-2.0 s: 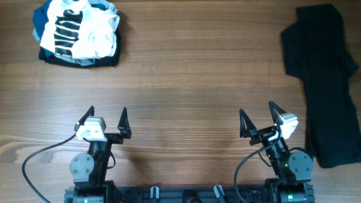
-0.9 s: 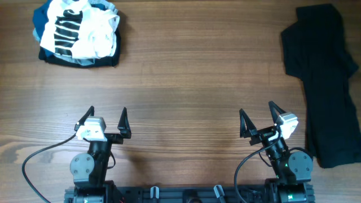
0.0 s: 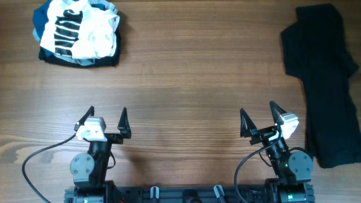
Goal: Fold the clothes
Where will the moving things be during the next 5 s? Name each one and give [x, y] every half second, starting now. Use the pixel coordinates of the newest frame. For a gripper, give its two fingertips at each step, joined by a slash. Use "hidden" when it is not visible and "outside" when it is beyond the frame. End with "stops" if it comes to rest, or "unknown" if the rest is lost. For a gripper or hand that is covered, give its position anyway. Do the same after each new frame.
black t-shirt: [325, 85] [325, 85] [325, 85] [325, 85] [325, 85] [325, 85] [326, 85] [317, 86] [291, 89] [257, 95] [214, 105]
robot's left gripper: [94, 107]/[124, 108] [94, 107]/[124, 108] [91, 104]/[121, 105] [80, 80]/[112, 76] [100, 78]/[126, 71] [107, 81]/[132, 73] [107, 80]/[132, 72] [107, 80]/[132, 72] [102, 63]/[128, 56] [65, 68]/[90, 55] [53, 76]/[81, 64]
robot's right gripper: [243, 110]/[270, 103] [245, 108]/[273, 100] [247, 105]/[279, 94] [240, 63]/[272, 51] [255, 43]/[283, 42] [281, 61]/[300, 68] [282, 57]/[300, 63] [291, 63]/[292, 63] [262, 51]/[262, 51] [176, 91]/[176, 91] [146, 124]/[158, 112]

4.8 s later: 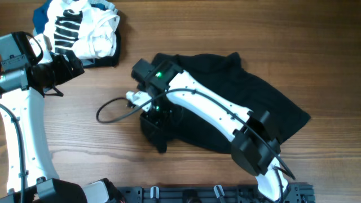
black t-shirt: [217, 104] [209, 107] [204, 109] [203, 105] [204, 98] [204, 98] [204, 98] [190, 101] [173, 104] [173, 104] [176, 99]
robot's left gripper: [54, 76]/[81, 63] [72, 70]/[100, 61] [96, 68]/[125, 64] [97, 67]/[125, 63] [96, 63]/[124, 59] [111, 80]/[128, 77] [142, 87]/[146, 87] [118, 99]/[119, 99] [77, 122]/[98, 110] [81, 114]/[104, 100] [88, 103]/[112, 91]
robot's right gripper: [148, 135]/[152, 130] [207, 51]/[225, 50] [215, 55]/[231, 59] [215, 42]/[215, 42] [191, 6]/[211, 7] [227, 55]/[253, 57] [247, 56]/[273, 63] [248, 58]/[274, 65] [251, 58]/[277, 66] [254, 82]/[271, 89] [263, 69]/[263, 69]

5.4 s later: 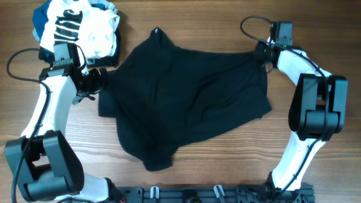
black t-shirt: [179, 95] [187, 88] [187, 88] [188, 88] [189, 88] [191, 90] stops
robot's left gripper: [86, 94]/[110, 82] [85, 94]/[109, 82] [88, 95]/[112, 83] [88, 95]/[112, 83] [88, 96]/[112, 85] [88, 97]/[112, 86] [114, 104]/[138, 96] [151, 138]/[175, 129] [163, 151]/[177, 145] [162, 161]/[176, 156] [173, 160]/[173, 160]
robot's right gripper: [264, 47]/[264, 48] [259, 37]/[284, 45] [258, 77]/[276, 81] [269, 81]/[269, 81] [285, 105]/[286, 105] [265, 121]/[276, 126] [267, 73]/[293, 85] [275, 72]/[303, 85] [263, 97]/[287, 110] [261, 99]/[284, 111] [261, 103]/[284, 116]

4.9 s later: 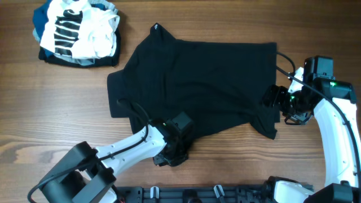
black t-shirt: [191, 90] [196, 84] [196, 84] [196, 84] [196, 84] [195, 83] [194, 80] [188, 79] stops
robot's left gripper: [169, 161]/[179, 158] [152, 130]/[152, 130] [149, 122]/[149, 122] [149, 122]/[149, 122] [139, 112]/[139, 112] [141, 119]/[141, 119] [150, 83]/[150, 83] [138, 74]/[138, 74] [138, 76]/[140, 75] [136, 77]/[136, 77] [137, 77]/[137, 77]
robot's right gripper: [261, 101]/[284, 113] [260, 117]/[275, 127] [253, 130]/[264, 139] [258, 132]/[259, 133] [283, 116]/[283, 116] [286, 120]/[286, 120] [282, 101]/[282, 101] [279, 82]/[279, 82] [267, 84]/[267, 84] [275, 64]/[281, 67] [254, 72]/[270, 78]

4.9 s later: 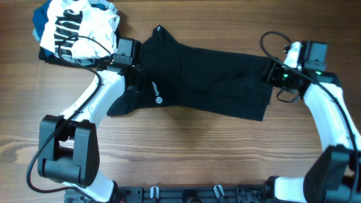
robot's left gripper: [137, 77]/[137, 77] [137, 78]/[137, 78] [137, 78]/[137, 78] [137, 78]/[137, 78] [137, 79]/[137, 79] [129, 81]/[130, 81] [138, 96]/[138, 96] [141, 98]/[141, 98] [141, 98]/[141, 98] [141, 98]/[141, 98] [142, 94]/[142, 94]
robot's right gripper: [259, 71]/[276, 77] [245, 88]/[256, 92] [249, 83]/[249, 83] [251, 96]/[260, 100] [253, 100]/[253, 100] [283, 86]/[284, 86] [257, 82]/[271, 86] [229, 91]/[239, 93] [233, 97]/[245, 100] [232, 89]/[240, 91] [237, 90]/[238, 90]

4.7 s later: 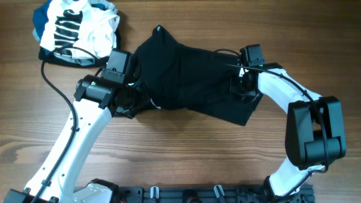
black t-shirt: [186, 80] [187, 83] [188, 85] [188, 83] [214, 93] [224, 55] [228, 3] [218, 26] [208, 48] [208, 56] [210, 60]
robot's left gripper: [141, 98]/[141, 98] [140, 88]/[140, 88] [139, 87]/[140, 86] [138, 82]/[138, 81] [105, 41]/[105, 41] [106, 13]/[106, 13] outside [133, 34]/[133, 34] [139, 66]/[140, 66] [151, 110]/[152, 110] [156, 82]/[156, 82]
robot's right gripper: [233, 88]/[241, 90] [253, 85]/[253, 85] [267, 88]/[268, 88] [269, 86]/[269, 86] outside [336, 25]/[336, 25] outside [291, 30]/[292, 30] [294, 69]/[294, 69] [286, 120]/[286, 120] [298, 104]/[298, 104]

